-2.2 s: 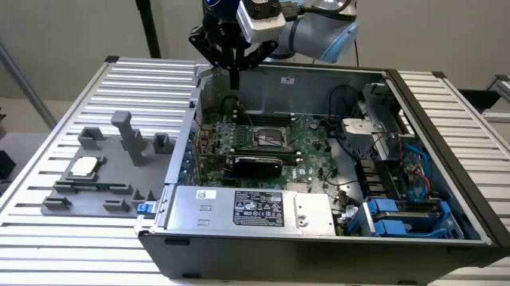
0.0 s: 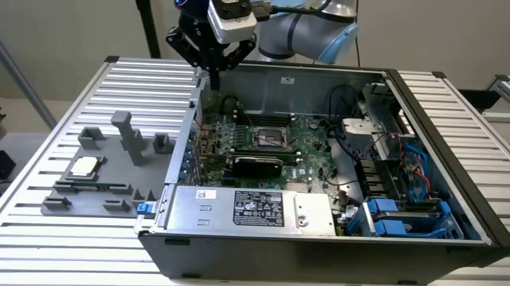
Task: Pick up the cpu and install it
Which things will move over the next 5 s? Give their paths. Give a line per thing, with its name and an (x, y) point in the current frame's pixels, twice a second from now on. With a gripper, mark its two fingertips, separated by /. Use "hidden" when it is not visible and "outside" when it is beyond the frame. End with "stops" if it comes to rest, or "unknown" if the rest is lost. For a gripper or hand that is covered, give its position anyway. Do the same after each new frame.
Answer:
gripper: (217, 88)/(216, 88) (203, 88)/(202, 88) (189, 88)/(189, 88) (175, 88)/(174, 88) (161, 88)/(160, 88) (147, 87)/(146, 87) (132, 87)/(132, 87) (118, 87)/(118, 87) (104, 88)/(104, 88) (91, 91)/(91, 91) (79, 95)/(79, 95)

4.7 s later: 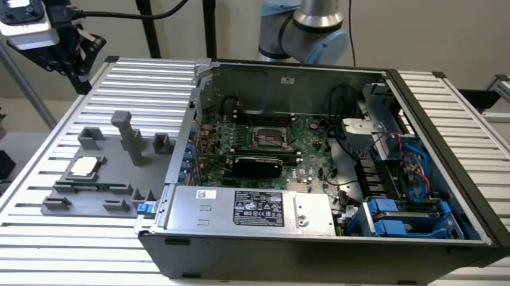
gripper: (86, 92)/(86, 92) (74, 96)/(74, 96) (63, 100)/(63, 100) (60, 104)/(60, 104) (60, 105)/(60, 105) (60, 105)/(60, 105) (60, 105)/(59, 105) (63, 105)/(57, 105) (69, 105)/(49, 104) (73, 105)/(44, 103) (76, 108)/(44, 106)

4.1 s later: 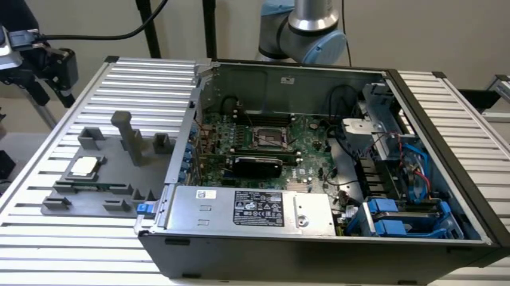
gripper: (70, 105)/(48, 104) (74, 105)/(43, 103) (76, 109)/(44, 107) (78, 113)/(47, 111) (80, 117)/(49, 115) (81, 120)/(51, 118) (81, 125)/(51, 123) (82, 129)/(52, 127) (83, 134)/(53, 132) (84, 139)/(55, 137) (85, 143)/(56, 141)

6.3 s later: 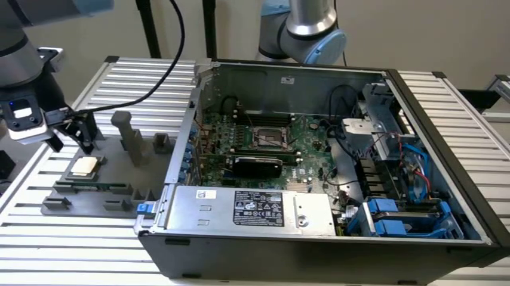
gripper: (90, 152)/(62, 150) (92, 155)/(64, 153) (94, 158)/(66, 156) (96, 161)/(69, 159) (97, 163)/(71, 162) (99, 166)/(72, 164) stops

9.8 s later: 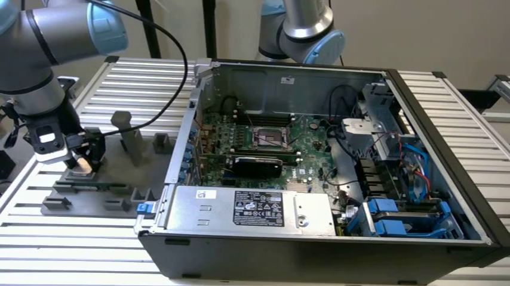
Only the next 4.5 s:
silver CPU chip: (84, 166) (83, 165) (81, 162) (77, 156) (72, 149) (67, 141) (63, 133) (61, 126) (58, 118) (64, 107)
gripper: (97, 168)/(76, 167) (96, 168)/(75, 166) (95, 165)/(73, 164) (91, 160)/(69, 158) (87, 152)/(65, 151) (84, 145)/(60, 143) (80, 137)/(56, 135) (77, 128)/(52, 126) (77, 119)/(51, 117) (83, 109)/(56, 107)

